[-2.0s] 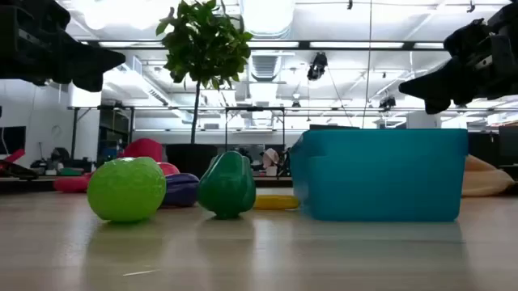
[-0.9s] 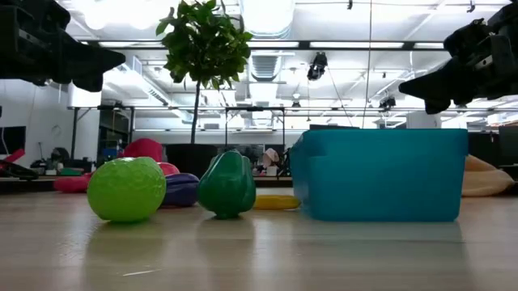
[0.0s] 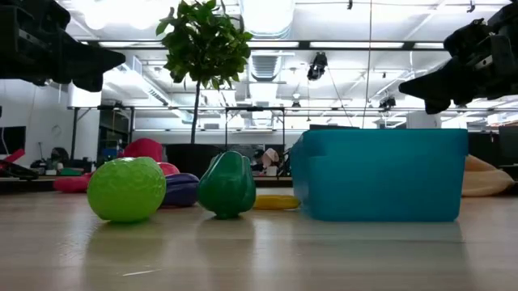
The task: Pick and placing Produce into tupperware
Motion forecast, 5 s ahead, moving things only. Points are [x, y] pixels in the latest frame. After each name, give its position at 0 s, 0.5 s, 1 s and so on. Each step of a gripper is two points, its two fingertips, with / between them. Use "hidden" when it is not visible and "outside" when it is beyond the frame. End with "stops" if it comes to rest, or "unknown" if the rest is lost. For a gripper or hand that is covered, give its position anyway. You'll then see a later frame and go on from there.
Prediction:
robot's left gripper: [122, 62]/[122, 62] [122, 62]/[122, 62] [122, 62]/[122, 62] [122, 62]/[122, 62] [122, 62]/[122, 62] [124, 38]/[124, 38] [139, 40]/[138, 38] outside [167, 11]/[172, 9] [164, 72]/[165, 68] [139, 108]/[136, 104]
robot's right gripper: [404, 87]/[404, 87] [404, 87]/[404, 87] [404, 87]/[404, 87] [404, 87]/[404, 87] [404, 87]/[403, 87] [401, 66]/[401, 66] [401, 31]/[399, 35] [390, 11]/[386, 22] [376, 24]/[373, 32] [366, 42]/[364, 49] [364, 47]/[362, 54]

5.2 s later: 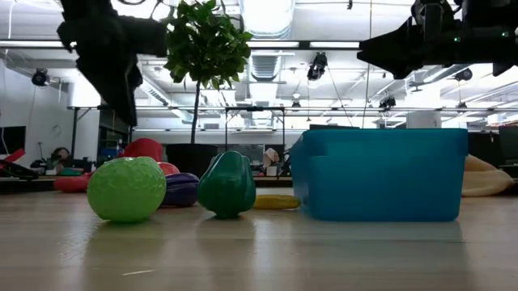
yellow toy pineapple: hidden hidden hidden hidden hidden hidden hidden hidden hidden [187, 137] [254, 95]
robot's left gripper: [136, 122]/[132, 118] [121, 164]/[114, 165] [124, 168]/[117, 170] [136, 145]/[132, 145] [137, 161]/[135, 156] [129, 187]/[125, 190] [138, 191]/[133, 198] [141, 191]/[137, 196] [136, 182]/[131, 187] [176, 151]/[174, 149] [250, 100]/[250, 94]

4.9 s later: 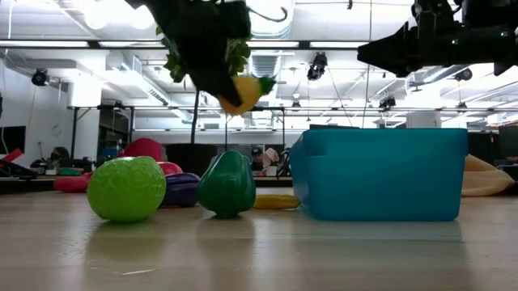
yellow toy pineapple: [244, 94] [298, 100] [326, 114] [325, 116] hidden hidden hidden hidden hidden hidden hidden
robot's left gripper: [240, 108]/[239, 103] [295, 112]/[297, 109] [319, 130]/[323, 129] [318, 132]/[321, 131] [317, 132]/[323, 131] [274, 135]/[275, 141] [244, 158]/[242, 165] [239, 174]/[233, 183] [238, 180]/[231, 189] [238, 190]/[232, 197] [237, 191]/[232, 196]

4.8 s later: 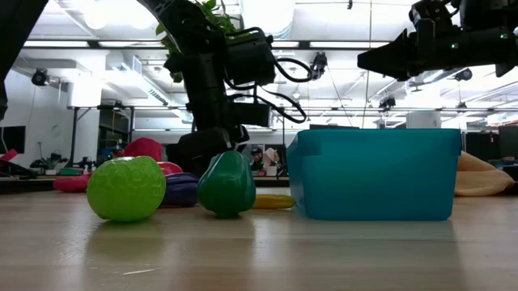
small red toy fruit: hidden hidden hidden hidden hidden [243, 141] [284, 110] [300, 121] hidden hidden hidden
robot's left gripper: [237, 191]/[232, 197] [236, 191]/[232, 196] [230, 192]/[230, 197] [229, 193]/[229, 197] [230, 191]/[230, 193] [248, 142]/[248, 143] [294, 103]/[294, 100] [308, 124]/[308, 123] [306, 127]/[307, 125] [310, 123]/[312, 120] [283, 105]/[281, 99]

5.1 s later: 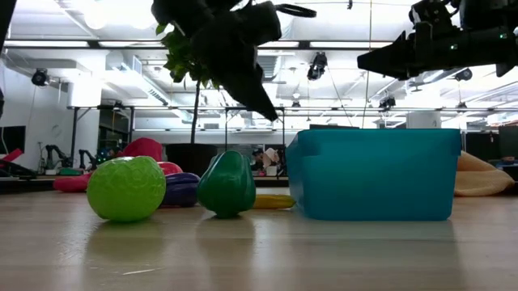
small pink toy fruit: hidden hidden hidden hidden hidden hidden hidden hidden [291, 125] [314, 122] hidden
robot's left gripper: [275, 113]/[272, 108] [252, 150]/[248, 147] [248, 171]/[244, 170] [245, 192]/[241, 193] [251, 200]/[248, 200] [247, 202]/[244, 203] [242, 197]/[241, 197] [270, 147]/[269, 146] [302, 109]/[302, 108] [320, 128]/[321, 129] [317, 132]/[318, 133]

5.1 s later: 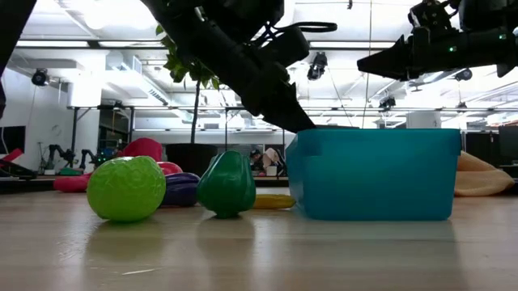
robot's left gripper: [317, 132]/[318, 133] [318, 132]/[318, 133] [318, 126]/[319, 127] [284, 47]/[282, 37] [236, 13]/outside [185, 118]/[178, 109] [156, 152]/[143, 147] [162, 139]/[152, 132] [157, 143]/[146, 135] [165, 144]/[158, 135] [171, 146]/[165, 140]

